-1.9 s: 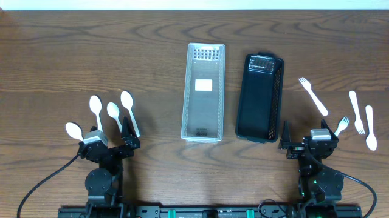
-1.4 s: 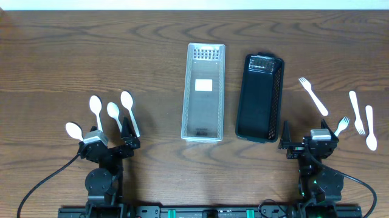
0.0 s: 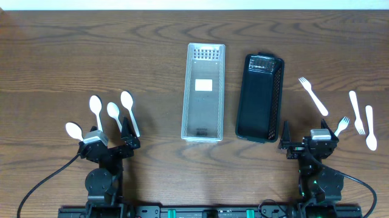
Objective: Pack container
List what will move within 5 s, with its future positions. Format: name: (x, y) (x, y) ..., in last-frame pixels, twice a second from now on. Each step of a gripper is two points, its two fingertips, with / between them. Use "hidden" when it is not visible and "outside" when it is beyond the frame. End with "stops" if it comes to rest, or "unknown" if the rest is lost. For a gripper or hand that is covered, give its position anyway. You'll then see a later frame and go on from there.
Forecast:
black plastic basket: (260, 97) (260, 97) (260, 97) (260, 97) (260, 97) (258, 97) (253, 96) (248, 96) (242, 96) stops
robot's left gripper: (95, 127)/(125, 119) (97, 133)/(127, 125) (88, 103)/(122, 94) (92, 102)/(125, 94) stops
robot's right gripper: (286, 121)/(321, 120) (281, 126)/(312, 125) (286, 101)/(320, 102) (310, 86)/(311, 86) (293, 96)/(295, 96) (278, 91)/(281, 92) (273, 97)/(276, 97) (271, 102)/(274, 102) (260, 96)/(265, 97) (262, 94)/(267, 95) (269, 93)/(269, 93)

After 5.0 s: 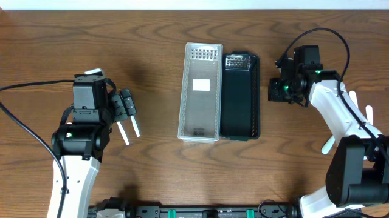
robot's left gripper: (92, 104)/(126, 95) (92, 104)/(126, 95) (92, 104)/(126, 95) (93, 104)/(126, 96) (91, 109)/(125, 101) (91, 130)/(125, 121) stops
robot's right gripper: (269, 93)/(269, 93) (260, 96)/(260, 96) (254, 93)/(254, 93) (252, 93)/(252, 93) (267, 98)/(281, 101) (302, 94)/(335, 98) (316, 70)/(349, 63) (303, 87)/(328, 80) (301, 89)/(323, 83) (299, 92)/(318, 87) (300, 88)/(314, 85)

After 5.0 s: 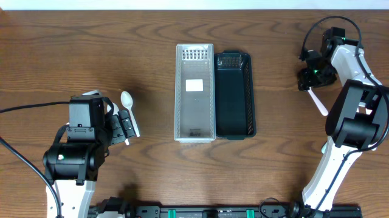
white plastic fork: (313, 96) (311, 97) (309, 98) (297, 82) (254, 85) (234, 101) (233, 105) stops
robot's right gripper: (300, 88)/(314, 85) (300, 86)/(308, 84) (301, 85)/(306, 84) (291, 70)/(297, 69) (247, 59)/(254, 60) (230, 86)/(236, 86) (225, 89)/(240, 89) (292, 47)/(325, 64) (353, 92)/(373, 118) (341, 111)/(361, 134) (333, 113)/(354, 132)

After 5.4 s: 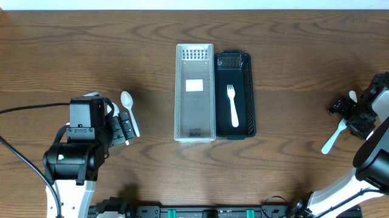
pale green plastic fork: (336, 135) (334, 134) (332, 130) (314, 115) (255, 97) (243, 97) (242, 102) (241, 106) stops
robot's right gripper: (332, 114)/(353, 133) (338, 120)/(347, 128) (340, 122)/(345, 126) (322, 90)/(328, 94) (247, 70)/(253, 70) (229, 90)/(238, 90) (229, 76)/(253, 74) (342, 56)/(376, 65) (349, 92)/(378, 104) (340, 102)/(365, 112) (339, 107)/(364, 117)

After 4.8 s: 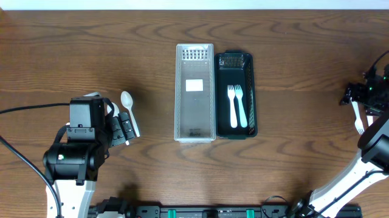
white plastic fork: (357, 113) (356, 113) (355, 113) (352, 113) (349, 111) (320, 69) (244, 75) (230, 97) stops
robot's right gripper: (342, 103)/(367, 113) (336, 111)/(361, 120) (343, 112)/(358, 117) (347, 113)/(352, 115) (346, 112)/(348, 113) (316, 69)/(318, 69) (241, 77)/(244, 77) (226, 99)/(235, 97) (230, 89)/(251, 83) (346, 57)/(376, 64) outside

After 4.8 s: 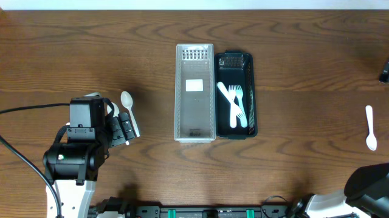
white plastic spoon: (371, 128) (371, 128) (371, 128) (371, 128) (370, 128) (368, 128) (366, 127) (364, 126) (343, 82) (257, 63) (231, 97)
robot's right gripper: (388, 73)/outside (378, 127)/outside (367, 129)/outside (357, 123)/(381, 125) (354, 125)/(377, 127) (358, 125)/(371, 127) (362, 126)/(367, 126) (363, 125)/(366, 125) (341, 78)/(343, 79) (255, 60)/(258, 60) (230, 98)/(236, 97)

